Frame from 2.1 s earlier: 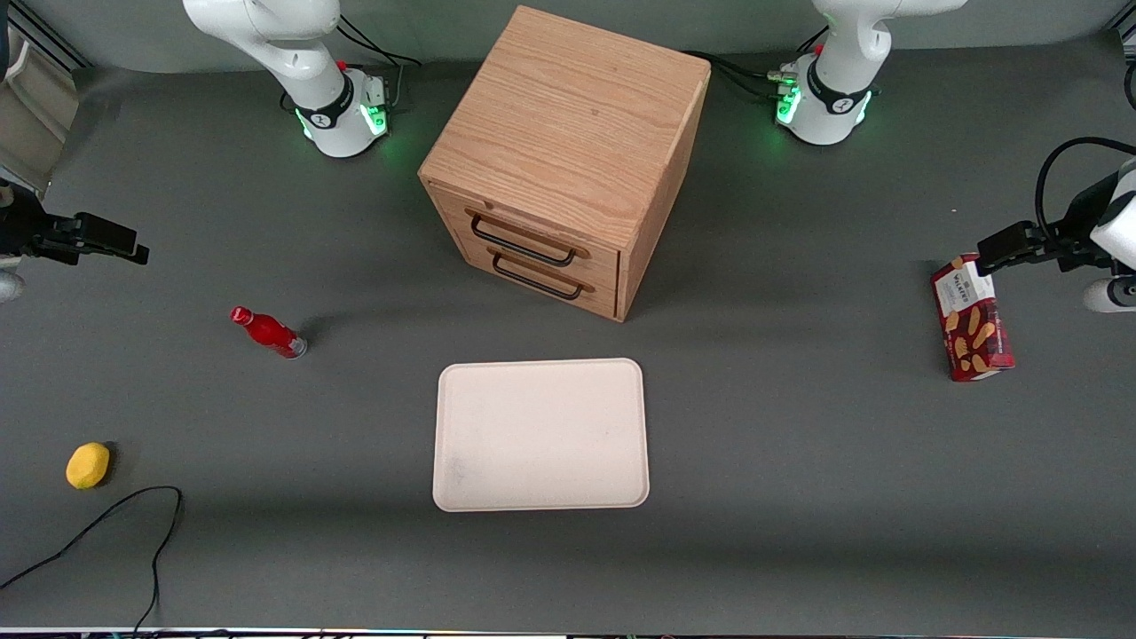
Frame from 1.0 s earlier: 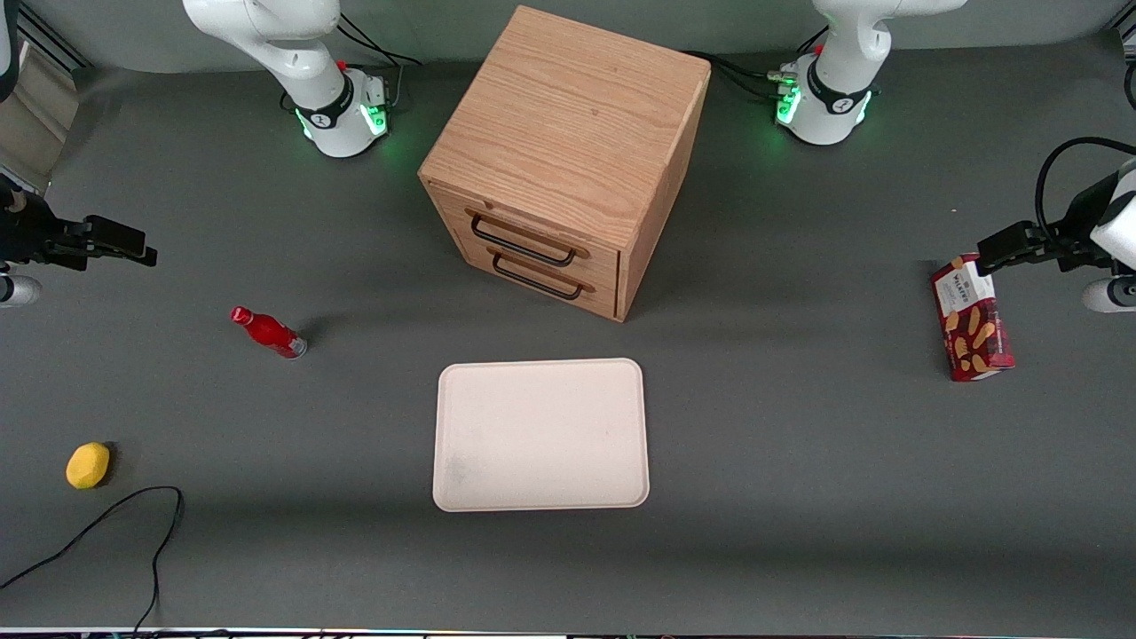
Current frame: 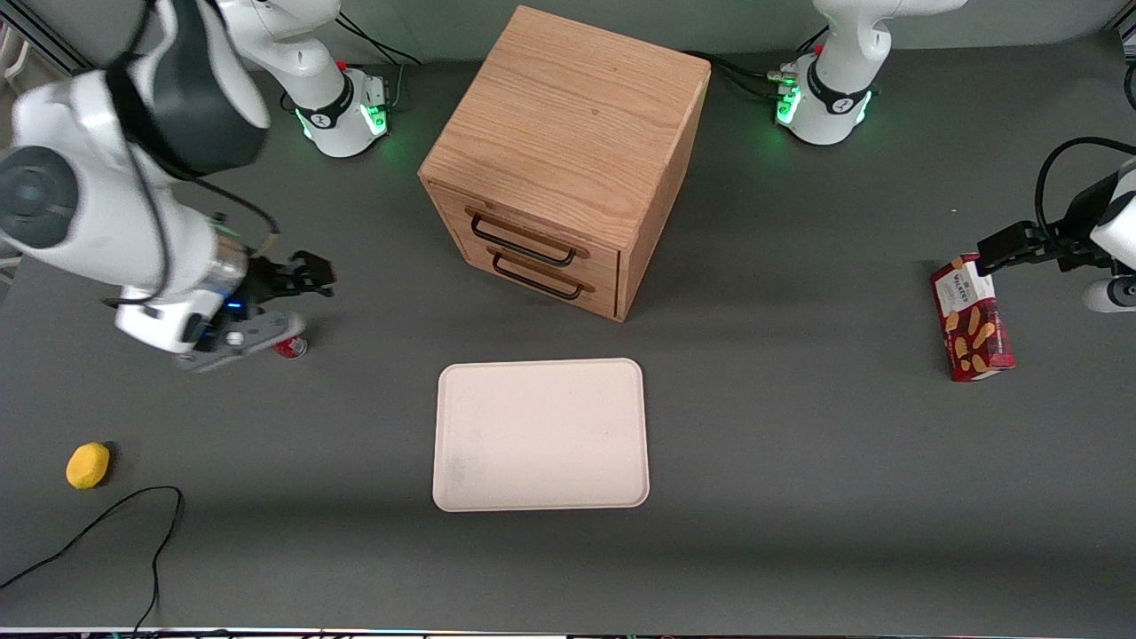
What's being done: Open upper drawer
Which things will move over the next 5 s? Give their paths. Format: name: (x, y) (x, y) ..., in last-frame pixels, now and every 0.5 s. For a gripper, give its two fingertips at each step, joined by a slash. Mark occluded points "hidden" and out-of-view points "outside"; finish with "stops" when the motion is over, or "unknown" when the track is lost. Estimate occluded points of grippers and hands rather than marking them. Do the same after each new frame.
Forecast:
gripper: (266, 316)/(327, 291) (384, 320)/(426, 275) (453, 307)/(486, 258) (462, 310)/(490, 259) (464, 299)/(490, 249) (477, 284)/(501, 234) (491, 275)/(514, 224) (494, 281)/(517, 230) (497, 290)/(522, 240) (500, 293)/(524, 245) (506, 297)/(530, 248)

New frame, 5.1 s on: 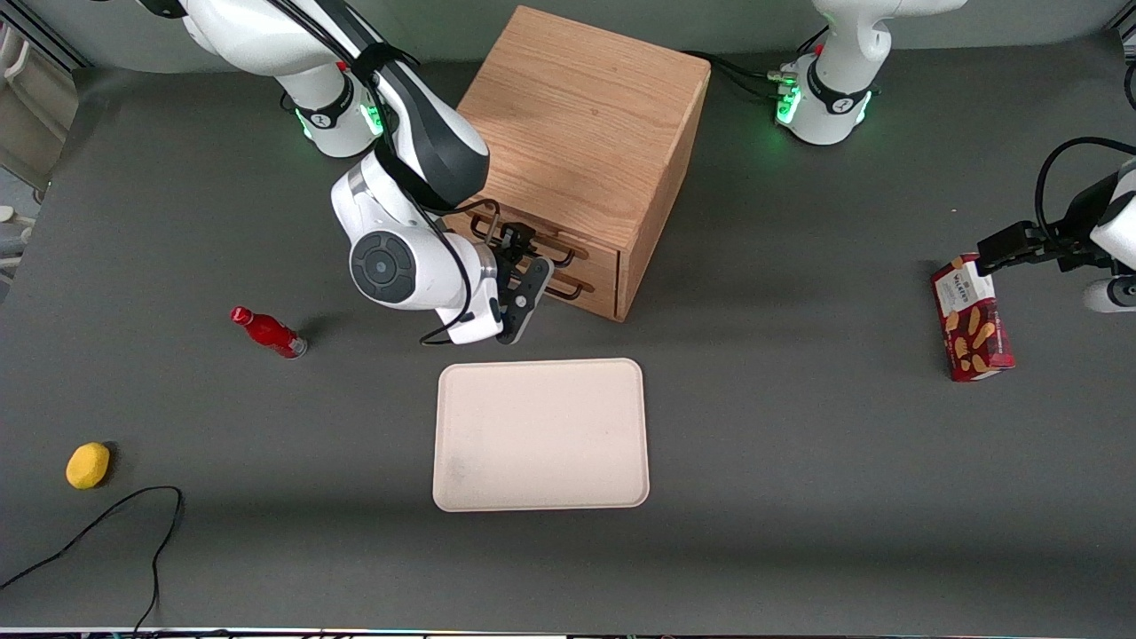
upper wooden drawer with black handle: (557, 169) (550, 184) (545, 194) (538, 207) (531, 223) (528, 229) (527, 233) (525, 236) (522, 243) (516, 256) (511, 264)
gripper: (506, 298)/(531, 249) (499, 315)/(525, 267) (491, 326)/(518, 278) (483, 343)/(511, 296) (470, 357)/(499, 310) (463, 364)/(491, 317) (464, 368)/(490, 320) (465, 373)/(490, 324) (461, 384)/(486, 334) (451, 396)/(477, 347) (445, 405)/(472, 356)

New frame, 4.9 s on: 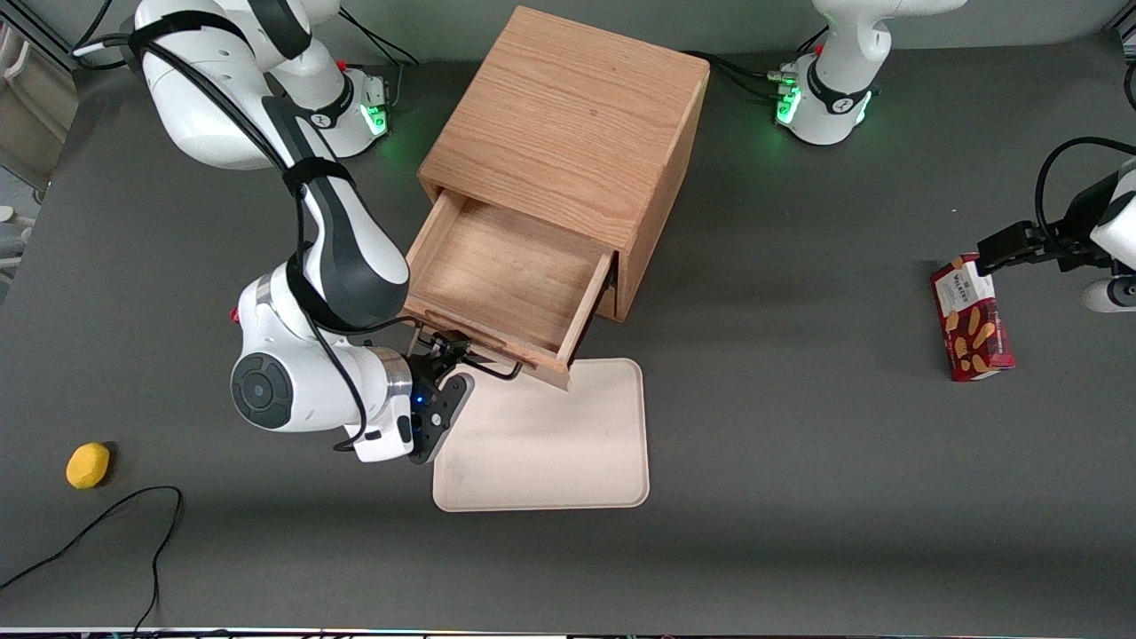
upper wooden drawer with black handle: (511, 263) (509, 269) (506, 276) (502, 285) (497, 293) (492, 304) stops
gripper: (445, 404)/(472, 356) (438, 410)/(466, 362) (430, 416)/(458, 368) (428, 427)/(458, 379) (419, 437)/(450, 390) (404, 447)/(437, 401) (406, 447)/(438, 401) (406, 448)/(439, 402) (397, 457)/(432, 410) (339, 455)/(378, 405) (231, 420)/(280, 375)

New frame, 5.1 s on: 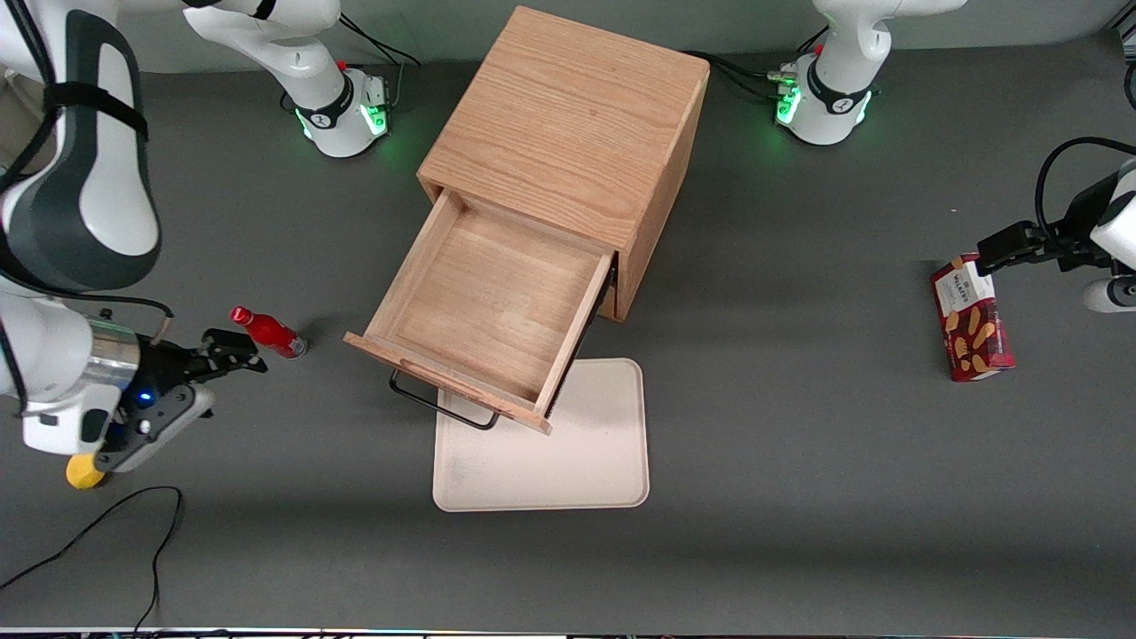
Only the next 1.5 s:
gripper: (214, 410)/(264, 369) (164, 343)/(219, 332) (141, 303)/(200, 297) (114, 251)/(173, 247)

